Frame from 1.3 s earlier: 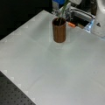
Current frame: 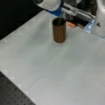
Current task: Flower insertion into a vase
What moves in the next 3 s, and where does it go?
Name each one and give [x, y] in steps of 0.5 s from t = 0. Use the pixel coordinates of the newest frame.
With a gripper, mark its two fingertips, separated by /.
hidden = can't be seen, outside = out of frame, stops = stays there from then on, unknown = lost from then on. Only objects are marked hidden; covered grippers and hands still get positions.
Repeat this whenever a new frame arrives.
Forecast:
green-stemmed flower: [64, 10] [64, 11] [65, 11] [66, 10] [67, 8] [68, 8] hidden
gripper: [65, 7]/[65, 8] [63, 12]/[63, 12] [59, 13]/[65, 16] [55, 12]/[67, 17] [52, 18]/[63, 23] [56, 20]/[68, 26] [63, 33]/[75, 40]

